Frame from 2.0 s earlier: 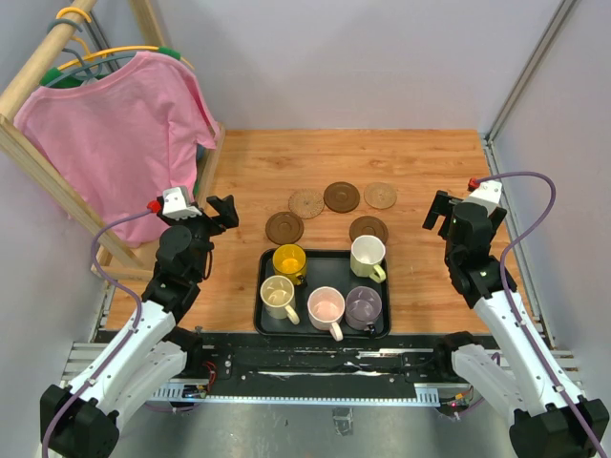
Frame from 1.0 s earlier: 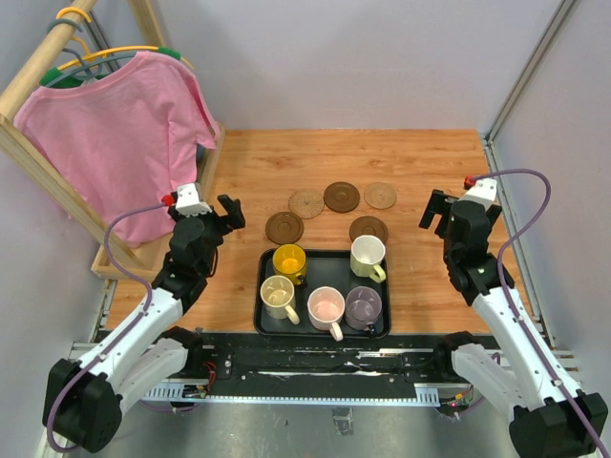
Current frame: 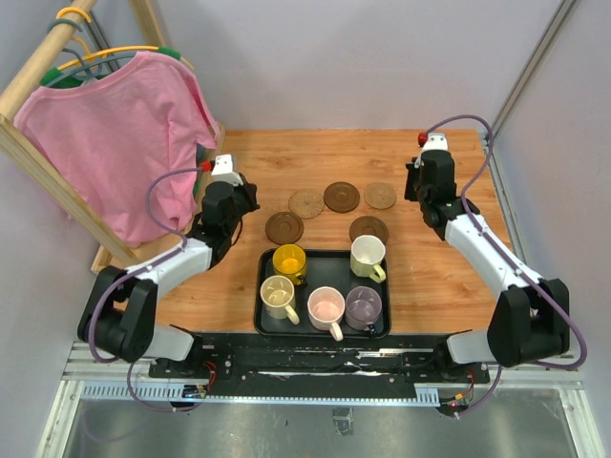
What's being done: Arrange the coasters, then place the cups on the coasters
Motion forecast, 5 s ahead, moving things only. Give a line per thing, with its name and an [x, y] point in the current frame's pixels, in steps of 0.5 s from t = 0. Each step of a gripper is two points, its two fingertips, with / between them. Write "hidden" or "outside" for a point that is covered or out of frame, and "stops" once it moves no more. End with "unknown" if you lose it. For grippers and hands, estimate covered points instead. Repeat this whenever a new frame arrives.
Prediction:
dark brown wooden coaster: [284, 228] [284, 228] [284, 228] [284, 228] [284, 228] [284, 228] [284, 228] [284, 228] [284, 228] [280, 226] [266, 219]
dark brown wooden coaster: [368, 232] [368, 232] [368, 232] [368, 232] [368, 232] [368, 232] [368, 232] [368, 232] [369, 232] [377, 230] [402, 225]
robot's left gripper: [254, 185]/[255, 185] [288, 176]/[288, 176] [302, 190]/[302, 190] [308, 201]/[308, 201] [305, 202]/[305, 202] [307, 200]/[307, 200] [305, 196]/[305, 196] [290, 220]/[290, 220] [280, 229]/[280, 229] [272, 224]/[272, 224] [261, 212]/[261, 212]
robot's right gripper: [411, 182]/[412, 182] [375, 174]/[375, 174] [358, 182]/[358, 182] [341, 193]/[341, 193] [339, 200]/[339, 200] [342, 201]/[343, 201] [347, 198]/[347, 198] [360, 226]/[360, 226] [363, 233]/[364, 233] [379, 230]/[380, 230] [396, 227]/[397, 227]

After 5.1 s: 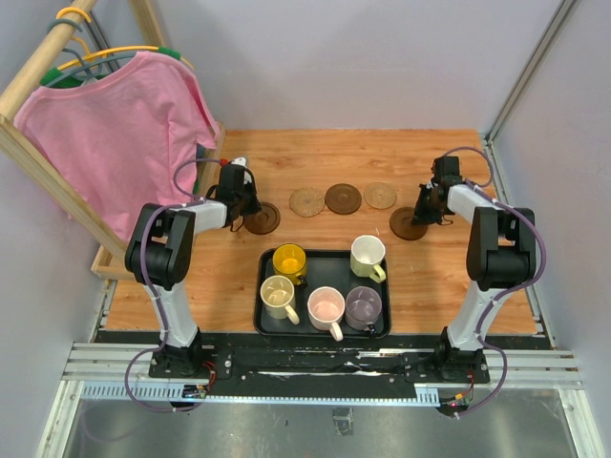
dark brown wooden coaster: [262, 218] [259, 205] [259, 196] stops
dark brown wooden coaster: [409, 223] [420, 210] [426, 199] stops
robot's left gripper: [258, 205]/[258, 205] [260, 186]/[260, 186] [259, 185]/[259, 185] [267, 172]/[267, 172] [303, 194]/[304, 194] [308, 198]/[308, 198] [310, 205]/[310, 205] [306, 200]/[306, 200] [303, 198]/[303, 198] stops
robot's right gripper: [414, 222]/[415, 222] [428, 202]/[428, 202] [426, 197]/[429, 198] [418, 176]/[421, 177] [388, 187]/[389, 187] [379, 190]/[379, 190] [379, 196]/[380, 197] [384, 197]/[384, 197] [389, 200]/[389, 200] [390, 201]/[390, 201] [389, 191]/[391, 191]

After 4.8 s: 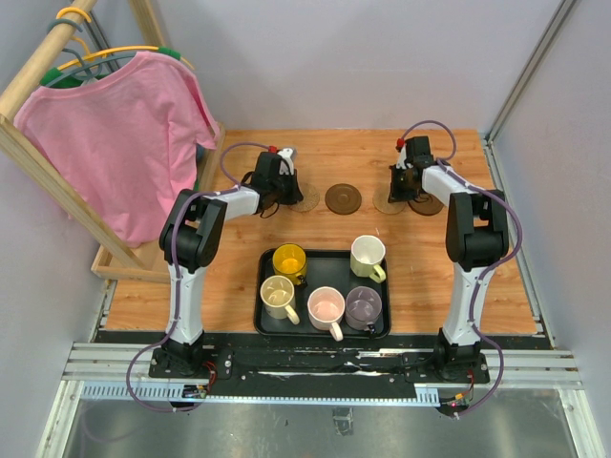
robot's left gripper: [302, 197]/[303, 197] [303, 189]/[304, 189] [298, 184]/[299, 184] [260, 174]/[264, 174] [252, 194]/[254, 194] [248, 198]/[251, 198] [228, 211]/[257, 210] [238, 215]/[266, 214] [242, 222]/[270, 222] [243, 225]/[270, 225] [243, 228]/[270, 227]
robot's right gripper: [389, 201]/[390, 201] [390, 183]/[392, 183] [392, 182]/[397, 182] [410, 167]/[424, 167] [428, 180]/[444, 184] [428, 185]/[445, 189] [402, 204]/[432, 207] [382, 246]/[412, 241] [373, 273]/[399, 266] [371, 276]/[394, 269] [368, 272]/[386, 267]

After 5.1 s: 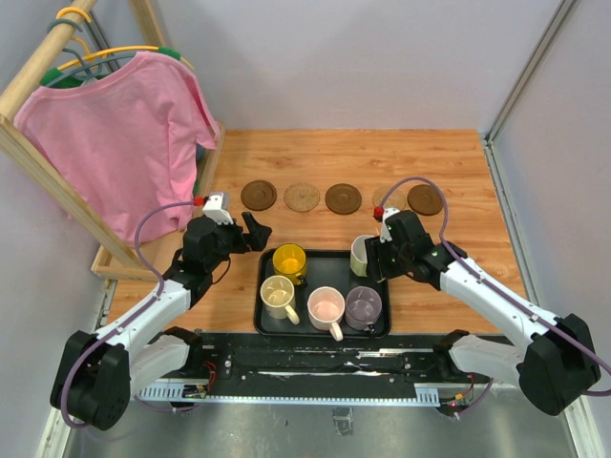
pale green mug: [368, 258] [368, 256] [368, 255] [366, 255] [374, 239] [419, 194] [443, 177] [447, 175] [441, 173] [438, 177] [436, 181]
robot's right gripper: [368, 272]/[385, 266] [368, 275]/[382, 270] [370, 276]/[380, 273] [371, 276]/[375, 275] [378, 265]/[382, 263] [409, 216]/[414, 216] [438, 200]/[443, 201] [439, 195]/[443, 195] [437, 193]/[441, 193] [434, 196]/[438, 197] [429, 203]/[433, 204]

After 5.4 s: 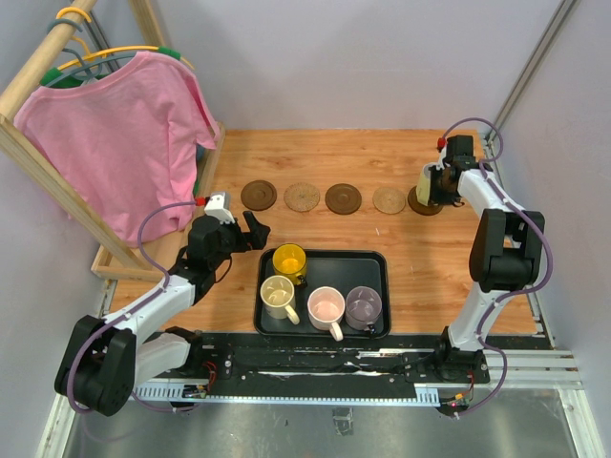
robot's right gripper: [430, 203]/[434, 203] [429, 202]/[433, 202] [419, 206]/[440, 208] [418, 205]/[446, 207] [413, 192]/[414, 192] [389, 196]/[389, 196] [388, 201]/[389, 201] [388, 203]/[388, 203] [386, 201]/[387, 201] [383, 201]/[383, 201] [379, 191]/[389, 189]

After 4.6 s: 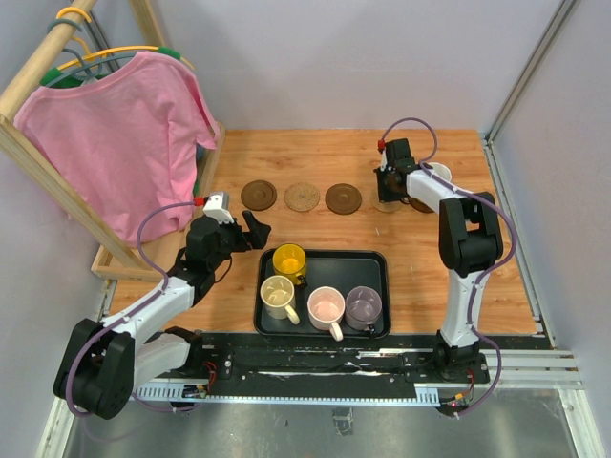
purple mug: [363, 308] [363, 308] [363, 308] [363, 308] [363, 308] [365, 303] [365, 296] [364, 292] [364, 290] [364, 287] [366, 280]
robot's left gripper: [242, 227]/[269, 226] [241, 228]/[268, 227] [243, 228]/[270, 227] [243, 232]/[270, 232] [244, 232]/[270, 231] [245, 234]/[271, 233] [247, 235]/[273, 234] stops
robot's right gripper: [382, 200]/[383, 200] [377, 192]/[390, 190] [367, 251]/[396, 242] [366, 303]/[394, 288] [362, 333]/[390, 315] [365, 328]/[384, 318] [369, 319]/[381, 313] [370, 314]/[379, 311] [370, 315]/[379, 312] [373, 313]/[377, 311] [374, 300]/[378, 299]

